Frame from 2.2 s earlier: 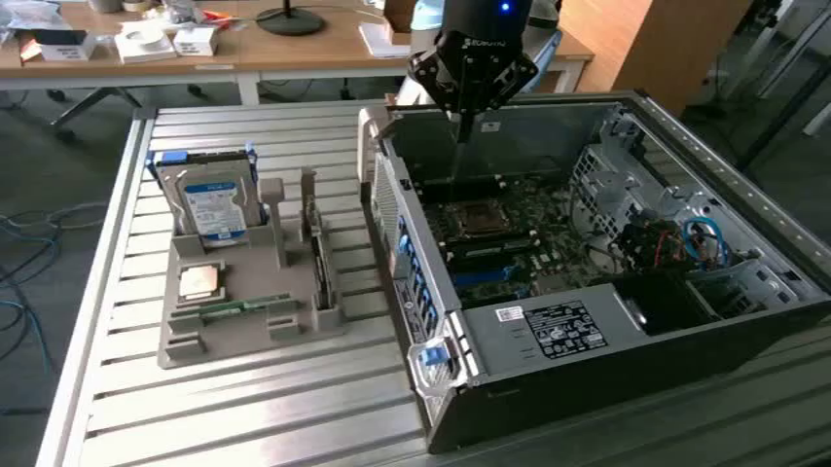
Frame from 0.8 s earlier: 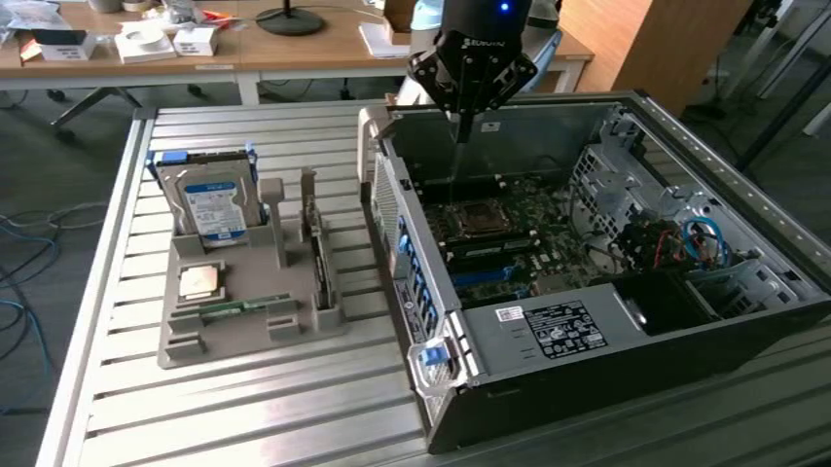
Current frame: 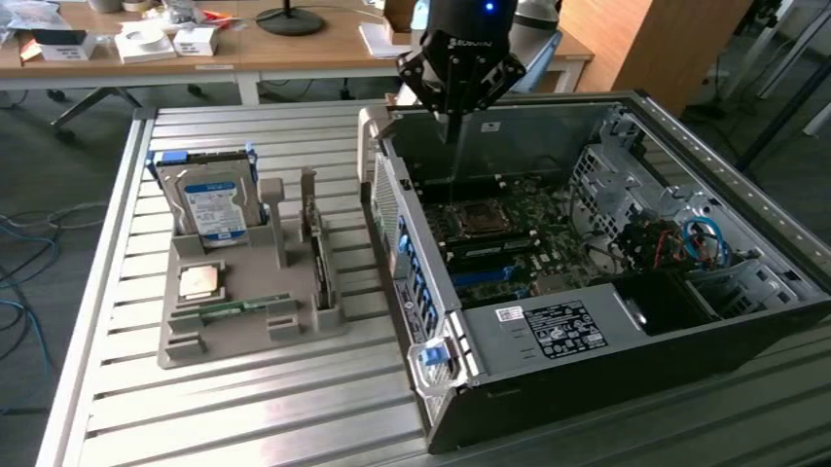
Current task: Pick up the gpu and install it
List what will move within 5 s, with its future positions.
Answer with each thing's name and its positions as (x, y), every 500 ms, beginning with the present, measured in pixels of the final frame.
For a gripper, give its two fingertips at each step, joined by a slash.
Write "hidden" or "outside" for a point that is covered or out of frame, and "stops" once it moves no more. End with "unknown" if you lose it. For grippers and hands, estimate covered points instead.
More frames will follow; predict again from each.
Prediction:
gripper: (447, 134)/(446, 134) (439, 135)/(438, 135) (431, 136)/(431, 136) (424, 137)/(423, 137) (416, 137)/(415, 137) (408, 138)/(407, 138) (400, 139)/(399, 139) (392, 139)/(391, 139) (384, 140)/(384, 140) (378, 141)/(377, 141) (372, 141)/(372, 141)

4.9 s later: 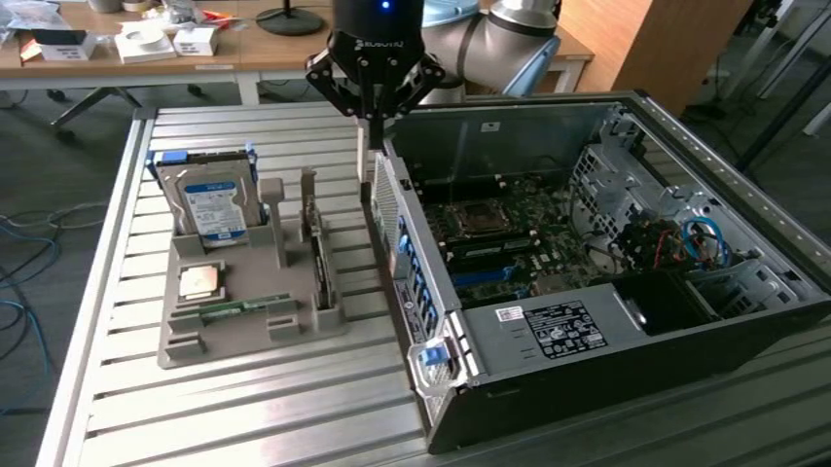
gripper: (373, 141)/(373, 141) (368, 142)/(367, 142) (363, 142)/(362, 142) (357, 143)/(356, 143) (346, 144)/(345, 144) (333, 145)/(333, 145) (320, 146)/(319, 146) (309, 147)/(308, 147) (302, 147)/(301, 147) stops

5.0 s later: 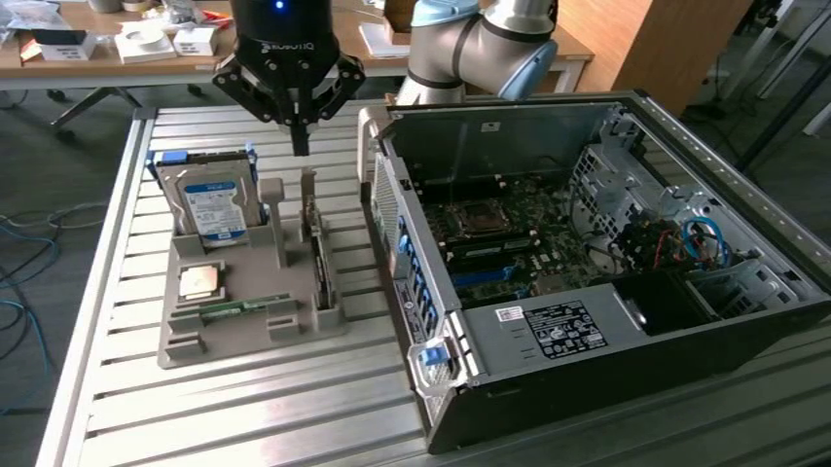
gripper: (301, 148)/(301, 148) (302, 153)/(302, 153) (303, 156)/(302, 156) (303, 158)/(303, 158) (303, 158)/(303, 158) (303, 158)/(303, 158) (304, 158)/(302, 158) (314, 157)/(292, 159) (319, 157)/(286, 158) stops

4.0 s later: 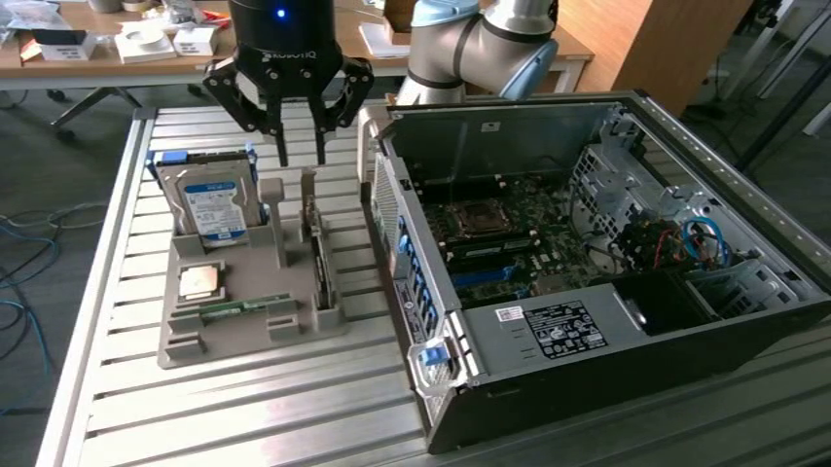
gripper: (319, 157)/(286, 158) (319, 159)/(287, 161) (320, 163)/(287, 165) (320, 166)/(288, 168) (320, 168)/(288, 170) (321, 174)/(289, 176) (321, 180)/(290, 182) (321, 185)/(290, 187) (322, 190)/(291, 192) (322, 195)/(292, 198) (322, 200)/(293, 202)

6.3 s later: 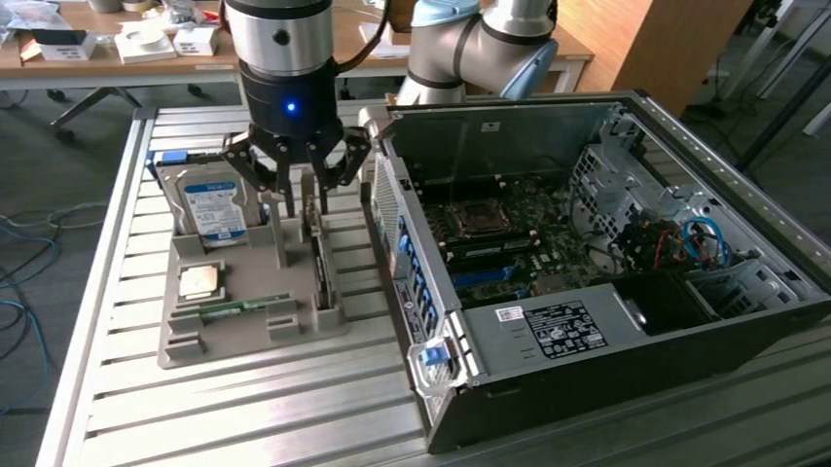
gripper: (323, 206)/(293, 208) (327, 206)/(298, 208) (328, 209)/(300, 211) (329, 213)/(300, 215) (329, 213)/(300, 216) (329, 217)/(301, 219) (329, 222)/(301, 224) (330, 227)/(302, 229) (330, 232)/(303, 234) stops

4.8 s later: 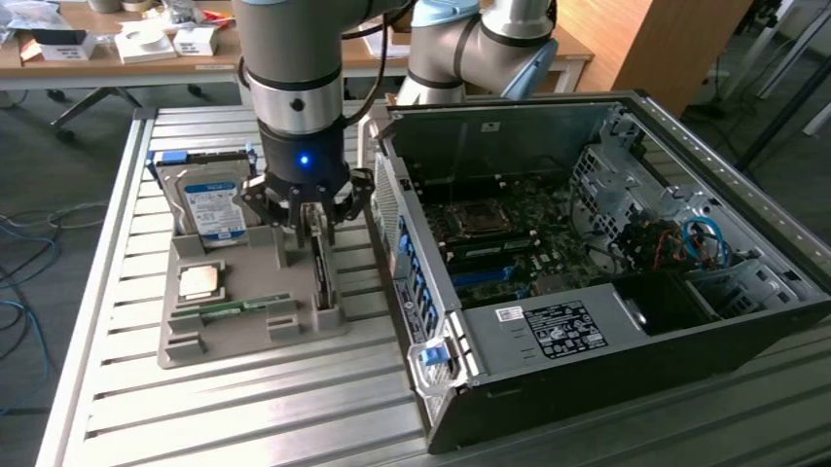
gripper: (331, 236)/(303, 238) (332, 237)/(305, 240) (333, 242)/(306, 245) (334, 246)/(307, 249) stops

